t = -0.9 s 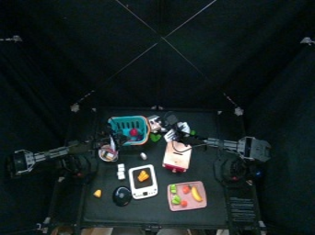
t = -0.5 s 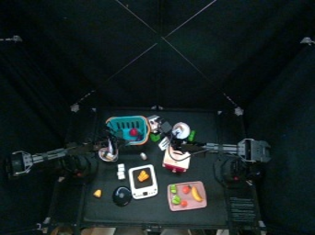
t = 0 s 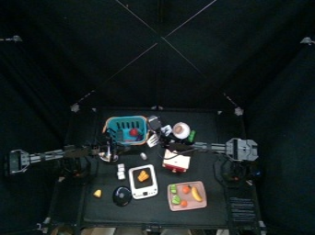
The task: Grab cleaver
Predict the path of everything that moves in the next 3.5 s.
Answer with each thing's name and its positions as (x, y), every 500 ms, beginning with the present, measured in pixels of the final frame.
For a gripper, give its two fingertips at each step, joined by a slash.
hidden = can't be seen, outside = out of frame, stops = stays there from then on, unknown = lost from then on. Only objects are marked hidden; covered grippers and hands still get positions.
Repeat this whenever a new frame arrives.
robot's right gripper: (147, 132)/(153, 127) (145, 129)/(154, 123) (145, 126)/(155, 120) (145, 126)/(154, 120) (144, 126)/(154, 121) (144, 126)/(154, 121) (146, 124)/(153, 121) (148, 123)/(152, 121)

